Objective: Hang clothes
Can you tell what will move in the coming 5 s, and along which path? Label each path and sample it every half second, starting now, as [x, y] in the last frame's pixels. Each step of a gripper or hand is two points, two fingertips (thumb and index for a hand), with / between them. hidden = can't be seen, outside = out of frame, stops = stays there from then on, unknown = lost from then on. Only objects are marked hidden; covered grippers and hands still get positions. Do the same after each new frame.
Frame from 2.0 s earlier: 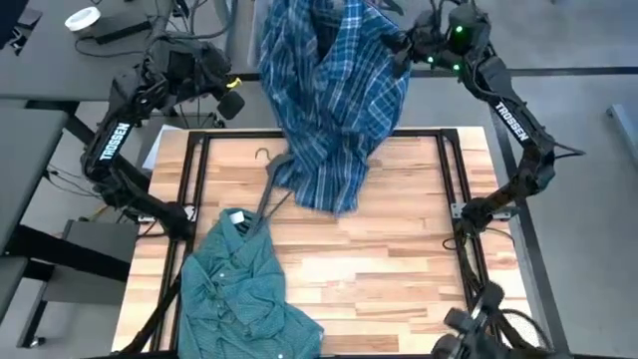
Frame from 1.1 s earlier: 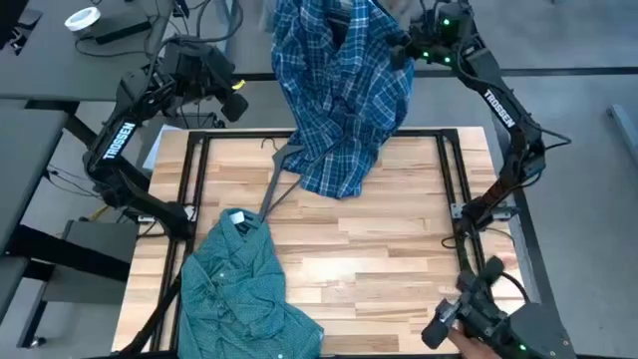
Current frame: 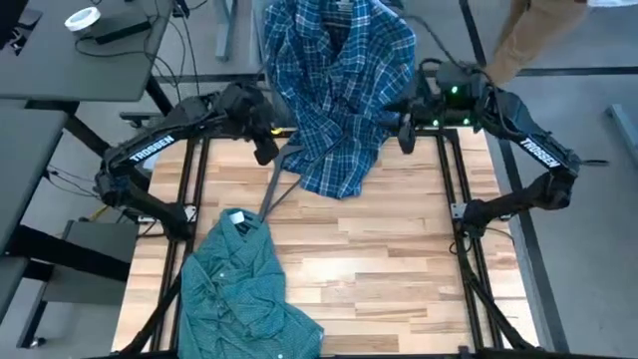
green checked shirt: [242, 297] [242, 297] [242, 297] [242, 297] [242, 297] [248, 297] [260, 296] [275, 295] stops
left gripper: [271, 123]/[258, 138] [294, 161]/[277, 177] [273, 200]/[254, 213] [252, 239]/[230, 249] [230, 268]/[209, 278] [213, 280]/[202, 285] [210, 285]/[201, 289] [227, 259]/[210, 268] [248, 201]/[234, 215] [288, 162]/[276, 177] [297, 161]/[283, 171]
right gripper: [381, 106]/[378, 124] [391, 133]/[390, 148] [354, 169]/[353, 183] [318, 205]/[316, 218] [275, 249]/[273, 261] [281, 257]/[280, 266] [301, 261]/[303, 270] [325, 226]/[333, 237] [319, 154]/[337, 162] [325, 127]/[343, 135] [331, 120]/[341, 126]

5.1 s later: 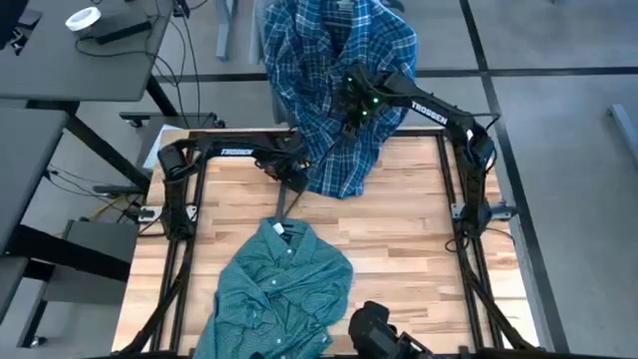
gray clothes hanger: [299, 172] [293, 160] [286, 149] [285, 145] [286, 146] [294, 153] [293, 145] [293, 137] [291, 130] [286, 130] [285, 136]
left gripper: [297, 163]/[282, 172] [284, 153]/[274, 160] [272, 143]/[265, 148] [259, 140]/[255, 144] [256, 145]/[252, 149] [262, 148]/[258, 152] [262, 137]/[258, 142] [261, 127]/[258, 132] [260, 118]/[258, 123] [257, 114]/[255, 119] [261, 121]/[259, 126]
right gripper: [332, 120]/[340, 125] [334, 116]/[340, 120] [336, 112]/[341, 116] [340, 99]/[346, 106] [335, 103]/[346, 115] [318, 124]/[330, 135] [330, 117]/[341, 129] [341, 109]/[351, 123] [349, 109]/[356, 123] [341, 134]/[335, 150] [341, 136]/[332, 153]

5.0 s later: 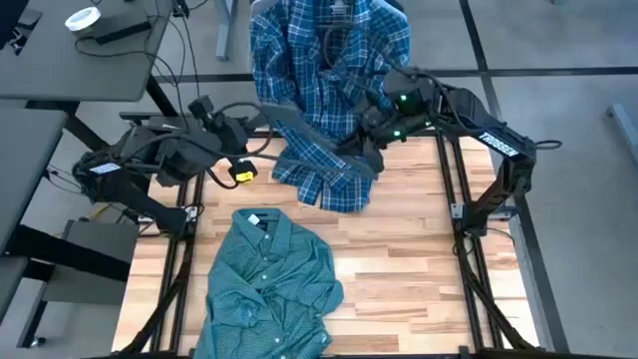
gray clothes hanger: [285, 136] [296, 137] [298, 135] [301, 125] [303, 125] [324, 134] [324, 156] [317, 172] [314, 174] [313, 178] [302, 186]
left gripper: [261, 121]/[259, 126] [273, 123]/[271, 128] [275, 122]/[273, 127] [275, 114]/[275, 124] [270, 123]/[276, 147] [267, 166]/[264, 184] [263, 201]/[253, 215] [260, 214]/[249, 224] [262, 216]/[256, 222] [265, 214]/[262, 218] [264, 204]/[261, 208]
right gripper: [341, 136]/[332, 153] [351, 134]/[345, 150] [354, 135]/[350, 146] [353, 135]/[349, 147] [355, 134]/[353, 139] [371, 134]/[369, 139] [369, 147]/[368, 152] [360, 160]/[359, 165] [357, 162]/[356, 167] [354, 167]/[353, 172] [342, 183]/[341, 188]
human hand: outside outside outside outside outside outside [609, 24]/[616, 34] [614, 47]/[618, 55] [552, 59]/[560, 70] outside outside

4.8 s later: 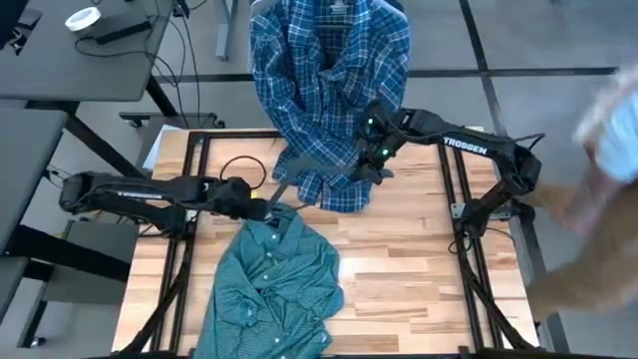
green checked shirt: [271, 288] [266, 281] [253, 273] [249, 272] [247, 273] [242, 276] [234, 278] [230, 279] [230, 278] stops
gray clothes hanger: [312, 182] [288, 193] [267, 202] [262, 205] [260, 207] [253, 214] [244, 223] [239, 225] [241, 219] stops
left gripper: [266, 211]/[263, 215] [261, 192]/[258, 196] [259, 192]/[257, 196] [241, 187]/[232, 198] [226, 191]/[210, 202] [223, 197]/[210, 206] [222, 204]/[215, 209] [218, 205]/[214, 209] stops
right gripper: [352, 173]/[351, 177] [326, 198]/[326, 203] [304, 214]/[304, 219] [300, 216]/[300, 221] [300, 216]/[300, 221] [302, 206]/[303, 215] [305, 194]/[307, 206] [296, 194]/[298, 208] [268, 210]/[272, 224] [255, 209]/[259, 224] [255, 204]/[259, 219]

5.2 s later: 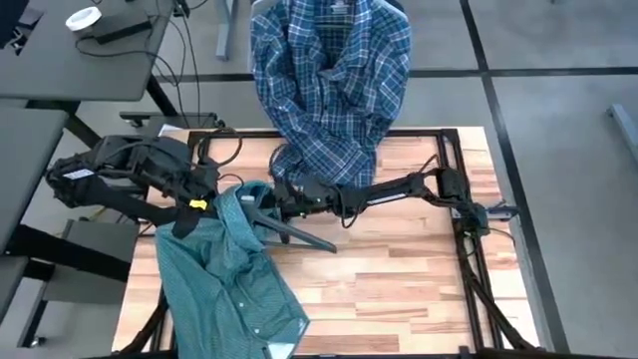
green checked shirt: [229, 274] [229, 274] [228, 274] [229, 275] [232, 276] [229, 273] [218, 265] [213, 259] [220, 251] [222, 243] [220, 236]
gray clothes hanger: [242, 220] [240, 220] [239, 220] [242, 222] [247, 223] [241, 219] [222, 209] [213, 202] [225, 194] [235, 187] [234, 185]
left gripper: [214, 202]/[210, 206] [214, 203]/[210, 207] [213, 203]/[209, 207] [217, 204]/[213, 208] [223, 204]/[219, 208] [222, 200]/[218, 204] [215, 190]/[211, 194] [211, 182]/[207, 186] [219, 176]/[215, 180] [227, 174]/[223, 178] [226, 172]/[223, 177]
right gripper: [255, 204]/[259, 218] [259, 204]/[264, 216] [259, 202]/[264, 213] [253, 198]/[257, 208] [252, 195]/[255, 202] [262, 194]/[264, 198] [276, 182]/[277, 186] [286, 179]/[287, 183] [307, 181]/[308, 185] [322, 183]/[323, 187] [322, 187]/[323, 191]

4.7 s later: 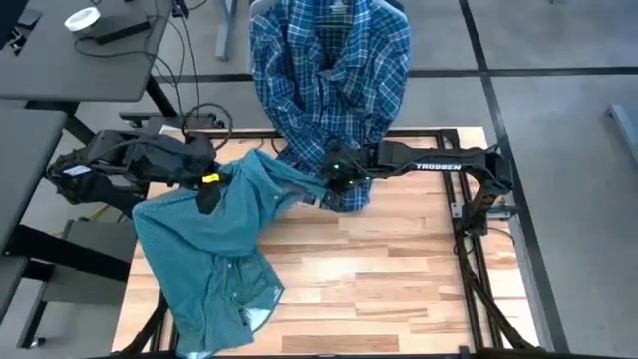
green checked shirt: [220, 241] [219, 232] [218, 222] [217, 214] [216, 215] [218, 212] [224, 201] [231, 205] [240, 200] [250, 195] [257, 190]
gray clothes hanger: [236, 185] [233, 184] [232, 174] [231, 167] [230, 168] [230, 162] [231, 150] [230, 168] [241, 158] [252, 149] [261, 142]
left gripper: [228, 174]/[224, 178] [225, 171]/[221, 176] [224, 162]/[220, 167] [223, 156]/[220, 161] [225, 156]/[222, 161] [223, 150]/[220, 155] [212, 146]/[209, 151] [193, 159]/[191, 164] [198, 154]/[196, 159] [203, 149]/[201, 154] [206, 146]/[204, 151]
right gripper: [324, 183]/[325, 187] [320, 189]/[321, 193] [322, 183]/[323, 187] [324, 180]/[325, 184] [313, 193]/[313, 199] [299, 205]/[297, 216] [311, 189]/[310, 212] [322, 149]/[325, 173] [321, 150]/[328, 162] [320, 152]/[331, 151] [319, 153]/[334, 143]

